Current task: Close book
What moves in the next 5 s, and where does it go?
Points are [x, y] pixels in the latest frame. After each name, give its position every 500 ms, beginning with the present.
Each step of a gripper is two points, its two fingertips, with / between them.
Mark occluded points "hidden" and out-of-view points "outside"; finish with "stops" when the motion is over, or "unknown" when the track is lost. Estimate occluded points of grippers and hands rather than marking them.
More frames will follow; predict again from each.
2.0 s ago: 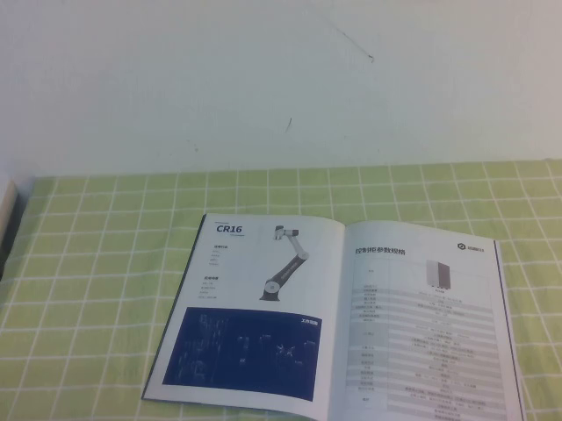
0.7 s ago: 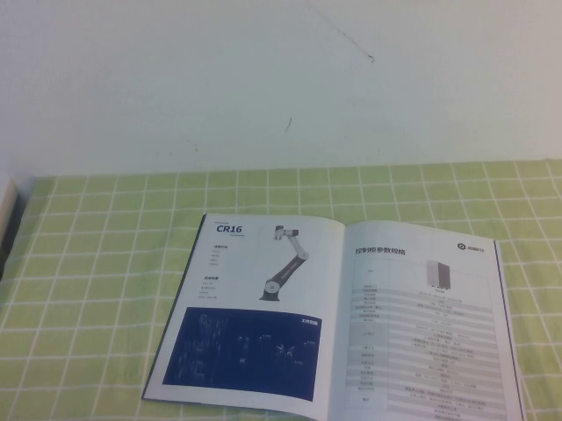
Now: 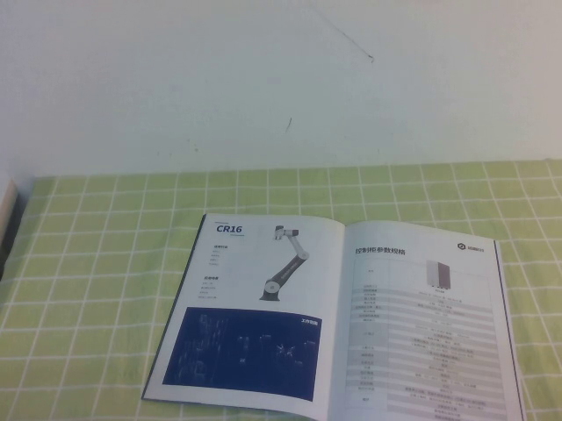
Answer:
robot catalogue book: [338, 321] [338, 321] [338, 321] [338, 321] [338, 321] [338, 321] [338, 321] [337, 320] [339, 316] [340, 310] [340, 311]
left gripper: outside outside outside outside outside [166, 268]/[121, 284] [192, 271]/[156, 289] [200, 286]/[164, 306] [270, 290]/[245, 306] [357, 291]/[347, 301] [339, 282]/[326, 295]
right gripper: outside outside outside outside outside [470, 310]/[496, 340] [461, 357]/[472, 373] [455, 367]/[463, 381] [464, 362]/[471, 376] [476, 357]/[482, 370] [468, 345]/[479, 358]

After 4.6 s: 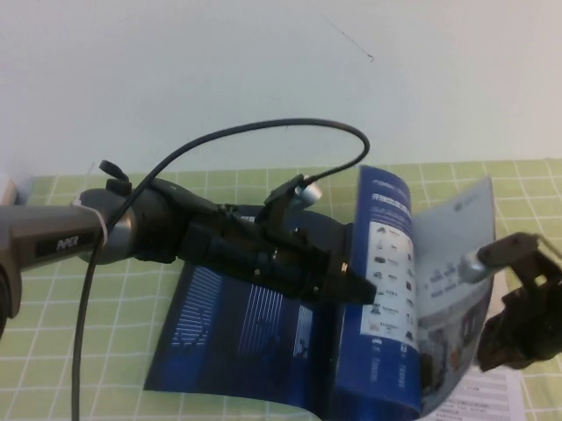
robot catalogue book: [341, 309] [340, 311] [339, 314] [341, 315] [350, 314] [406, 298] [428, 322] stops
left gripper: [374, 291]/[367, 300] [330, 280]/[316, 293] [286, 269]/[264, 286] [254, 268]/[226, 290] [241, 281]/[207, 310] [300, 279]/[295, 289] [314, 268]/[307, 278] [218, 153]/[207, 188] [126, 251]/[115, 350] [96, 299]/[93, 414] [80, 317]/[76, 414]
right gripper: [479, 356]/[484, 368] [465, 342]/[477, 356] [451, 328]/[471, 343] [447, 328]/[468, 342] [459, 349]/[471, 361] [465, 357]/[473, 368] outside outside outside outside outside

